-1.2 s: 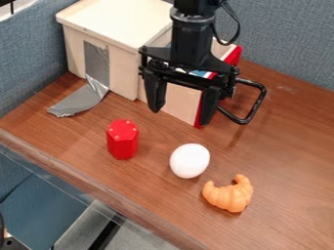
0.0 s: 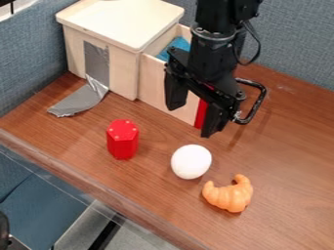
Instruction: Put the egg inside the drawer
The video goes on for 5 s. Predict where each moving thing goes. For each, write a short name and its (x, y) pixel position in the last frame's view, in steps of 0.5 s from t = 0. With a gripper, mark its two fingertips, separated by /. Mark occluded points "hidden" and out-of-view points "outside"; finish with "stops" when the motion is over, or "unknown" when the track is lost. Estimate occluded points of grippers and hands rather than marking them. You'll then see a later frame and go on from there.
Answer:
white egg: (191, 162) (191, 162) (192, 162) (192, 162) (191, 161) (191, 160) (190, 158) (196, 151) (216, 121) (225, 60) (198, 39)
black robot gripper: (174, 109)/(207, 136) (170, 117)/(199, 145) (166, 126)/(192, 155) (164, 132)/(188, 162) (164, 136)/(187, 165) (171, 141)/(194, 169) (176, 145)/(198, 172) (182, 140)/(203, 165) (200, 111)/(225, 134) (205, 55)/(235, 70) (179, 37)/(208, 47)

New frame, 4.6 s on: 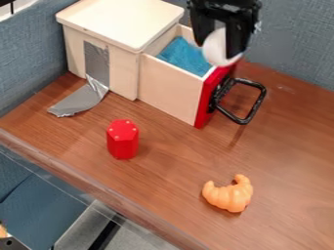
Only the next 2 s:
white egg: (223, 47) (192, 37) (186, 40) (188, 51) (191, 62)
black robot gripper: (202, 44)/(233, 57) (173, 35)/(202, 45) (168, 39)/(195, 48) (171, 38)/(200, 49) (174, 38)/(205, 50)

